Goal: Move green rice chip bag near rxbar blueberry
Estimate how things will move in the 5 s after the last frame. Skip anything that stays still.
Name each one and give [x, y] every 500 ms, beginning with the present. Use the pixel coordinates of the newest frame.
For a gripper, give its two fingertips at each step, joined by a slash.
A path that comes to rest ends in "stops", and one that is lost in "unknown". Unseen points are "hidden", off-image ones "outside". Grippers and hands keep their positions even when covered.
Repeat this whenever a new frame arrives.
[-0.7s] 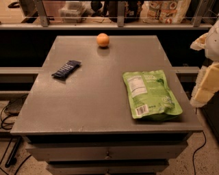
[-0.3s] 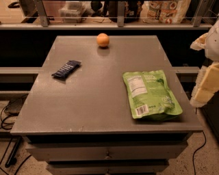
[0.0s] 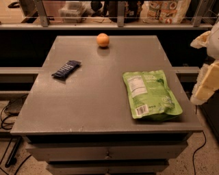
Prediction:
green rice chip bag: [151, 96] [151, 96] [151, 96] [151, 96] [151, 96] [151, 96] [147, 92] [141, 87] [135, 83] [125, 79] [112, 73]
robot gripper: [192, 45]/[194, 101] [177, 51]/[180, 101] [171, 56]/[173, 104] [169, 62]/[169, 111] [168, 71]/[165, 118] [164, 79]/[160, 121] [159, 83]/[155, 116] [153, 84]/[151, 106] [146, 80]/[145, 96] [135, 72]/[136, 85] [121, 63]/[122, 75]

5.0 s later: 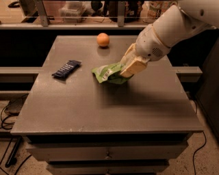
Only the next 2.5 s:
green rice chip bag: [112, 73] [108, 70] [104, 68] [98, 67] [93, 69] [91, 70]
robot gripper: [121, 63]/[122, 75] [117, 64]/[118, 73] [112, 64]/[113, 73] [105, 65]/[106, 73] [98, 59]/[103, 79] [95, 53]/[103, 84]

